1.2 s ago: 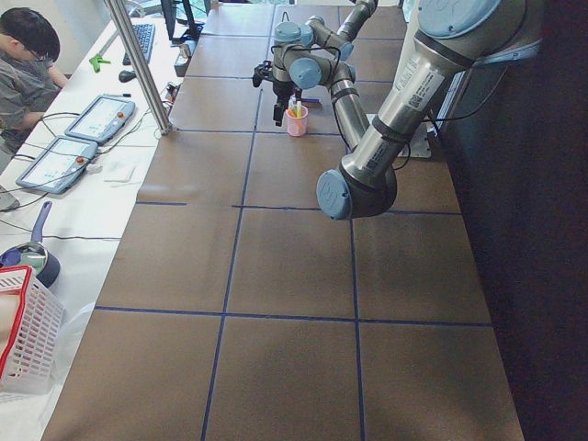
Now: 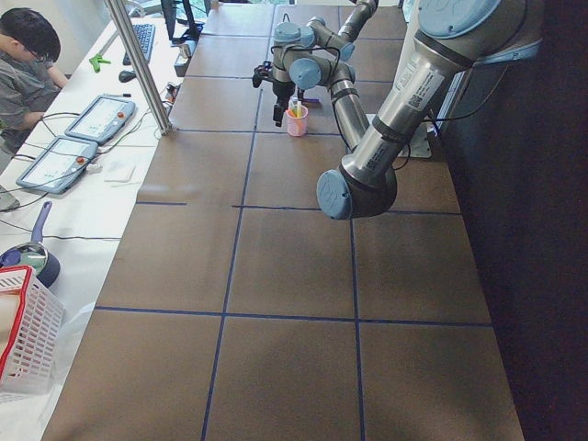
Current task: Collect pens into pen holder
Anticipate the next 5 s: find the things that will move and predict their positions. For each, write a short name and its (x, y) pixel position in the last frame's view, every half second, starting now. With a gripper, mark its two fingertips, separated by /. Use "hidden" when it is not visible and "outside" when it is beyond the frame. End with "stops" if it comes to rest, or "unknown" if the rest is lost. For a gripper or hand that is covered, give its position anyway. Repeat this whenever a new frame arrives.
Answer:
robot's left gripper: (279, 127)/(285, 112) (279, 127)/(285, 112) (279, 127)/(286, 111) (280, 126)/(286, 111) (280, 125)/(286, 110) (280, 125)/(286, 109) (281, 124)/(287, 108) (284, 125)/(290, 109) (285, 128)/(290, 112) (285, 138)/(291, 122) (284, 148)/(292, 132)
robot's right gripper: (299, 102)/(300, 98) (300, 102)/(300, 99) (301, 101)/(301, 98) (299, 86)/(299, 83) (299, 80)/(299, 78) (298, 79)/(299, 77) (298, 79)/(298, 76) (296, 78)/(296, 76) (288, 74)/(288, 72) (280, 71)/(280, 69) (277, 72)/(277, 70)

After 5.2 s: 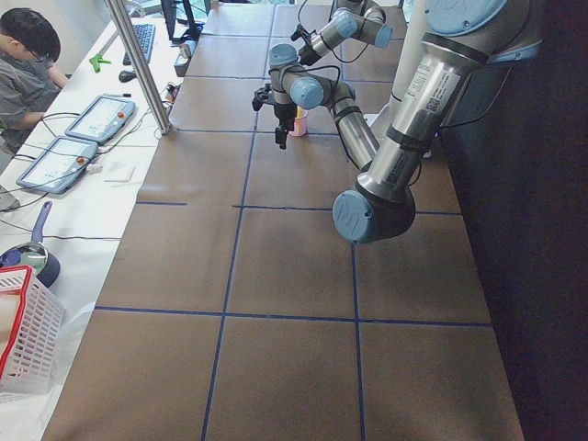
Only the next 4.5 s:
robot's left gripper: (284, 149)/(292, 133) (284, 149)/(292, 133) (284, 149)/(292, 132) (284, 148)/(292, 132) (285, 148)/(292, 131) (283, 148)/(290, 131) (274, 156)/(281, 138) (247, 198)/(260, 177) (231, 266)/(246, 238) (255, 319)/(267, 285)
robot's right gripper: (277, 76)/(278, 74) (280, 88)/(281, 85) (284, 95)/(285, 93) (287, 100)/(289, 93) (288, 97)/(292, 86) (289, 88)/(292, 77) (284, 67)/(285, 56) (280, 37)/(276, 27) (291, 6)/outside outside

